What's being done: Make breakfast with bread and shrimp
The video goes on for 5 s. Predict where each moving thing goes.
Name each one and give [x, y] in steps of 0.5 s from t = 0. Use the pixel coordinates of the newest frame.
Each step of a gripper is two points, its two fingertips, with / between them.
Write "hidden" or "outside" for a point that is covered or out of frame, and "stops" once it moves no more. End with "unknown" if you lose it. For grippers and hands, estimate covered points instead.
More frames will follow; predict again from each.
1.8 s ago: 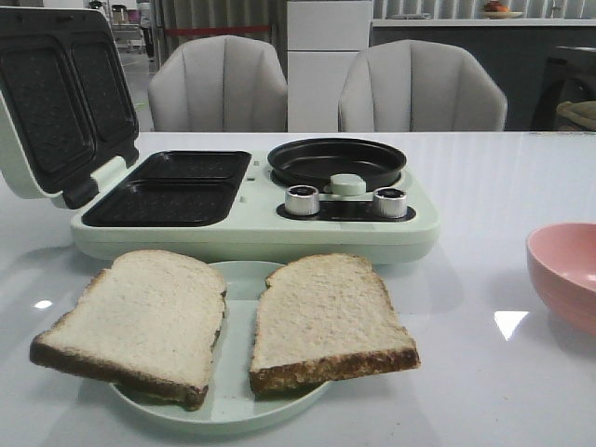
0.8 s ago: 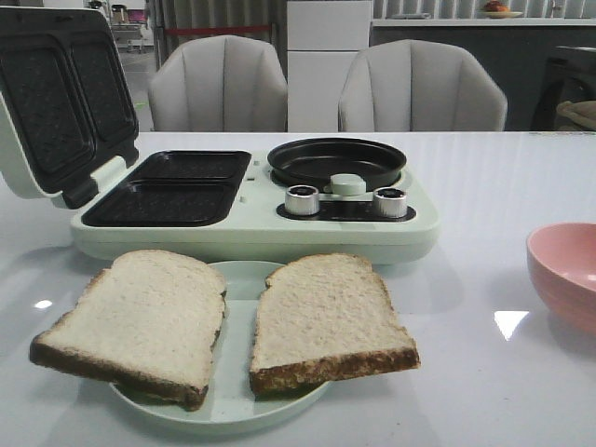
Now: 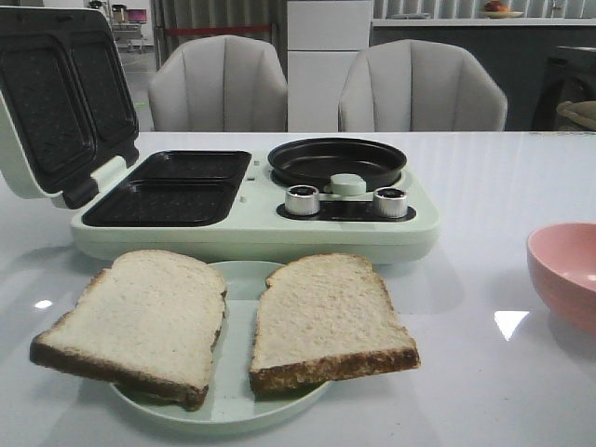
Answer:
pale bread slice: [137, 326] [137, 326] [137, 326] [137, 326] [137, 326] [137, 326] [138, 313] [144, 269] [175, 142] [200, 89] [198, 107]
robot's left gripper: outside outside outside outside [15, 264]/outside [96, 290]/[82, 383] [108, 310]/[100, 359] [89, 222]/[89, 253] [86, 69]/[94, 97] [146, 40]/[153, 60] [160, 88]/[164, 104]

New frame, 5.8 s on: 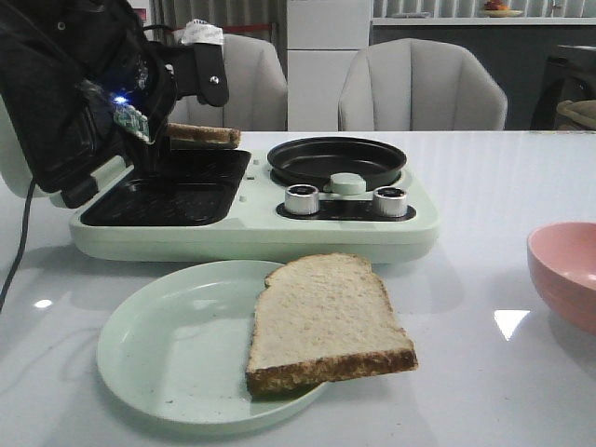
pale bread slice: [195, 136] [198, 142] [201, 149] stops
wheat bread slice: [329, 323] [329, 323] [329, 323] [329, 323] [329, 323] [329, 323] [327, 322] [323, 318] [318, 315] [279, 192] [192, 129]
robot's left gripper: [151, 66]/[165, 114] [123, 48]/[134, 73] [92, 76]/[113, 86] [27, 57]/[52, 60] outside outside stops
robot's right gripper: outside outside outside outside outside [434, 309]/[512, 332] [347, 333]/[413, 351] [338, 320]/[382, 332] [344, 314]/[371, 322] [305, 135]/[330, 147] [203, 104]/[225, 118]

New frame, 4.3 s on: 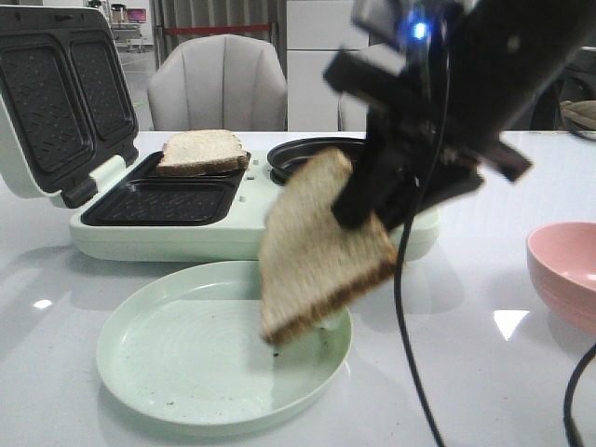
wheat bread slice: [321, 247] [215, 110] [158, 167] [166, 182] [170, 189] stops
mint green sandwich maker lid: [58, 102] [58, 102] [58, 102] [58, 102] [58, 102] [58, 102] [58, 102] [58, 102] [58, 102] [58, 102] [99, 105]
robot's left gripper: outside outside outside outside outside outside outside outside outside outside [5, 9]/[14, 3]
robot's right gripper: [342, 219]/[368, 229] [228, 84]/[252, 99] [171, 145]/[198, 161] [195, 113]/[243, 128] [322, 38]/[376, 39] [564, 116]/outside outside stops

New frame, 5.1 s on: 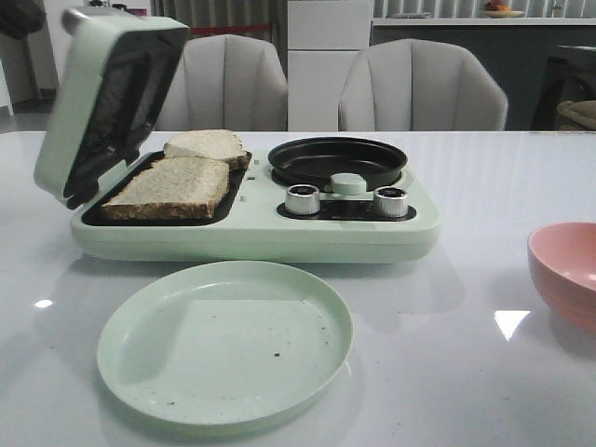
mint green sandwich maker lid: [110, 105] [166, 164] stops
pink bowl: [592, 277] [592, 277] [592, 277] [592, 277] [592, 277] [592, 277] [592, 277] [585, 263] [541, 167] [448, 67] [419, 54]
orange shrimp: hidden hidden hidden hidden hidden hidden hidden hidden [538, 187] [441, 110] [415, 100]
orange shrimp: hidden hidden hidden hidden hidden hidden hidden hidden [520, 184] [439, 100] [412, 90]
robot's left gripper: [22, 3]/outside [88, 17]/[97, 11] outside outside stops
robot's right gripper: outside outside outside outside outside outside outside outside outside [491, 18]/[509, 4] outside

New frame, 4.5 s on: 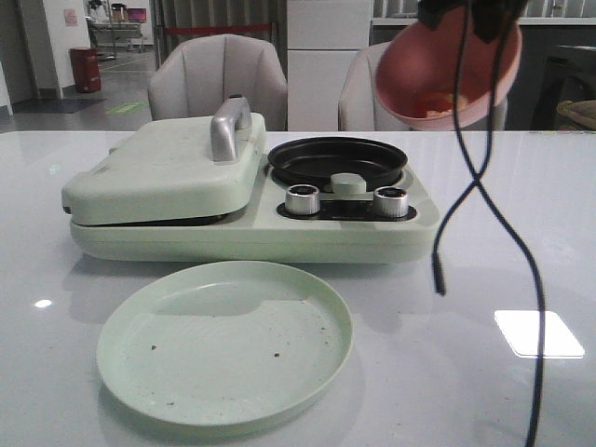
pink bowl: [448, 67] [419, 55] [390, 42] [361, 31] [360, 44] [370, 29] [405, 48] [532, 102] [555, 214] [562, 261] [561, 262]
orange shrimp: [441, 110] [415, 100] [389, 90] [363, 81] [348, 131] [336, 177] stops
orange shrimp: [440, 100] [412, 90] [385, 80] [357, 72] [354, 90] [356, 97] [347, 174] [340, 171] stops
robot's right gripper: [493, 19]/[511, 5] outside outside outside outside outside outside outside outside outside outside

